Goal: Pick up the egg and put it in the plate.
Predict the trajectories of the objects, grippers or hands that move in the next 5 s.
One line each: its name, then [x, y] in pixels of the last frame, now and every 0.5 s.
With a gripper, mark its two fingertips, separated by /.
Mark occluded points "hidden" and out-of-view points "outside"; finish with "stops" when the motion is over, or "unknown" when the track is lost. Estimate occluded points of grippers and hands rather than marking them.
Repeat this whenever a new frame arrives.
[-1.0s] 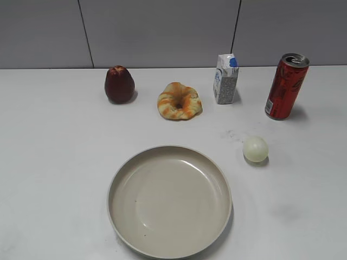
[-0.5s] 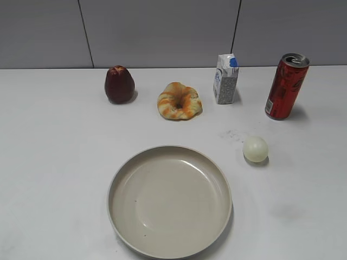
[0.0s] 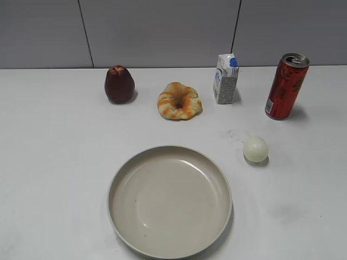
pale egg: [255, 149] [255, 149] [255, 149] [255, 149] [256, 149] [203, 158] [179, 180] [181, 191] [183, 189] stops
robot's right gripper: outside [339, 133]/outside [254, 129]/[284, 125] [235, 143]/[261, 139] [241, 157]/[261, 153] [219, 132]/[241, 127] [162, 189]/[184, 176] [166, 179]/[195, 165] [245, 94]/[275, 92] [328, 93]/outside outside

